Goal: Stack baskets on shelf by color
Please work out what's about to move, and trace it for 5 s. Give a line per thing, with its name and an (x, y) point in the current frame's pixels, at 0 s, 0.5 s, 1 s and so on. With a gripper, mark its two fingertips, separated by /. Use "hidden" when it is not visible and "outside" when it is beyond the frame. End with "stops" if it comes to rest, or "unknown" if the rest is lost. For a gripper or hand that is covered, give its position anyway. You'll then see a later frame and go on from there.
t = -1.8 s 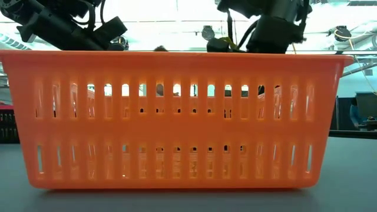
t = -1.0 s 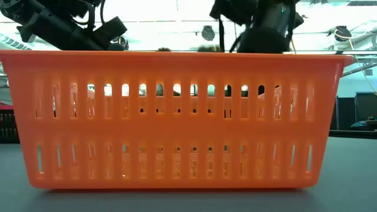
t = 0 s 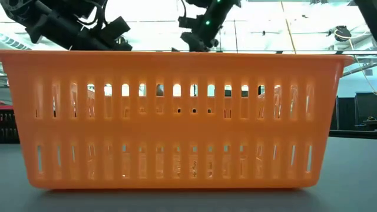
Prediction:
robot's left gripper: (145, 79)/(146, 79) (142, 85)/(143, 85) (142, 85)/(143, 85) (138, 90)/(139, 90) (131, 96)/(132, 97) (116, 117)/(117, 117) (129, 102)/(130, 101) (139, 86)/(140, 85) (140, 84)/(141, 84) (143, 84)/(143, 84) (145, 95)/(145, 94)
robot's right gripper: (187, 65)/(187, 65) (193, 88)/(193, 88) (196, 94)/(197, 93) (185, 88)/(188, 86) (170, 69)/(172, 69) (172, 48)/(171, 54) (185, 39)/(184, 43) (186, 54)/(187, 55) (189, 53)/(187, 54) (201, 28)/(194, 34) outside

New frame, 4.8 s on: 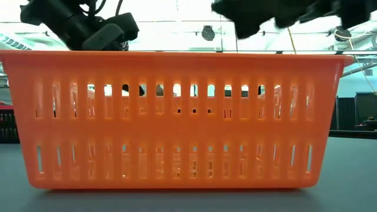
orange plastic basket: (175, 120) (175, 120) (175, 120) (176, 77) (178, 35) (176, 9) (161, 46) (154, 71) (151, 84) (149, 95) (148, 106)
robot's left gripper: (144, 95)/(144, 94) (141, 82)/(141, 80) (104, 40)/(103, 36) (87, 29)/(86, 25) (102, 40)/(101, 36) (125, 94)/(126, 94) (126, 117)/(126, 118) (101, 77)/(101, 77) (95, 71)/(95, 71) (94, 69)/(94, 68) (71, 82)/(71, 81)
robot's right gripper: outside/(212, 5) outside (293, 50)/(258, 36) (264, 109)/(239, 92) (260, 146)/(253, 142) (184, 3)/(184, 3) (146, 44)/(146, 44) (148, 78)/(148, 78) (146, 84)/(147, 84) (146, 86)/(150, 87) (124, 66)/(125, 68)

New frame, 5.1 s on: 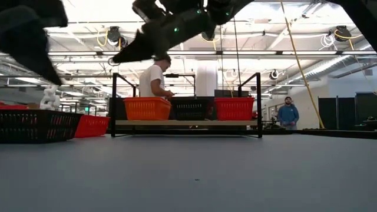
black plastic basket: (35, 126) (35, 126) (35, 126) (77, 104) (118, 82) (151, 71) (169, 78) (188, 84) (194, 91) (193, 98) (192, 106)
robot's left gripper: (61, 86)/(60, 85) (33, 91)/(34, 92) (40, 90)/(40, 91) (42, 91)/(43, 91) (44, 91)/(45, 91) (47, 91)/(48, 91) (47, 98)/(48, 98) (47, 99)/(48, 99) (47, 99)/(49, 99) (48, 99)/(49, 99) (53, 96)/(54, 95)
robot's right gripper: (113, 61)/(114, 61) (84, 106)/(86, 97) (71, 128)/(69, 110) (74, 142)/(72, 133) (122, 104)/(122, 104) (163, 44)/(163, 44) (189, 73)/(189, 73) (188, 77)/(188, 77) (191, 86)/(192, 86) (193, 93)/(195, 90) (137, 45)/(139, 46)

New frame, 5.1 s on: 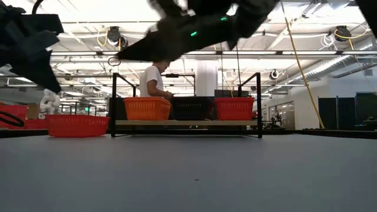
orange plastic basket: hidden hidden hidden hidden hidden hidden hidden hidden (35, 102) (122, 58) (148, 71)
robot's left gripper: (59, 92)/(60, 92) (66, 92)/(67, 92) (62, 94)/(64, 95) outside outside outside outside outside outside (112, 47)/(112, 47) (152, 72)/(152, 72)
robot's right gripper: (115, 56)/(118, 56) (3, 125)/outside (3, 118)/outside (101, 54)/(104, 49) (208, 5)/(208, 7) (210, 4)/(210, 6) (211, 4)/(210, 7) (210, 14)/(209, 16) (210, 13)/(209, 15) (209, 14)/(209, 16) (208, 28)/(207, 29)

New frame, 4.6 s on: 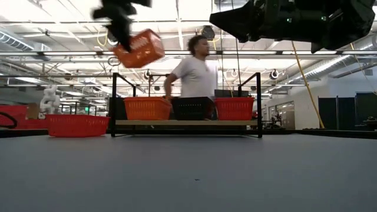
orange plastic basket: (139, 49) (151, 77) (148, 88) (147, 105) stops
red plastic basket: (78, 125) (78, 125) (78, 125) (78, 125) (78, 125) (78, 125) (78, 125) (78, 125) (76, 119) (71, 121) (60, 123)
robot's left gripper: (131, 53)/(131, 53) (148, 80)/(148, 80) (143, 90)/(142, 91) (131, 74)/(128, 78) (89, 76)/(87, 78) (74, 104)/(74, 108) (78, 110)/(74, 114) (84, 108)/(88, 111) (66, 124)/(70, 128) (76, 123)/(78, 126) (76, 124)/(77, 124)
robot's right gripper: (209, 15)/(208, 18) (208, 29)/(207, 31) (208, 31)/(207, 33) (208, 32)/(207, 34) (210, 39)/(209, 40) (209, 29)/(208, 31) (210, 35)/(209, 36) stops

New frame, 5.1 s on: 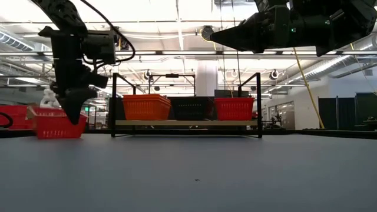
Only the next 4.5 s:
red plastic basket: (58, 123) (102, 111) (115, 115) (126, 109) (137, 103) (153, 97) (189, 92) (225, 86) (233, 90) (233, 95)
robot's left gripper: (75, 126)/(75, 126) (132, 96)/(134, 94) (141, 104)/(143, 99) (133, 28)/(134, 13) (125, 31)/(127, 24) (123, 32)/(125, 25) (122, 29)/(124, 23) (120, 28)/(121, 22) stops
robot's right gripper: (210, 36)/(209, 37) (210, 31)/(209, 32) (179, 53)/(177, 54) (126, 68)/(125, 70) (121, 124)/(120, 119) (152, 67)/(152, 67) (205, 36)/(205, 36) (225, 82)/(225, 82) (230, 87)/(230, 87) (228, 87)/(228, 86)

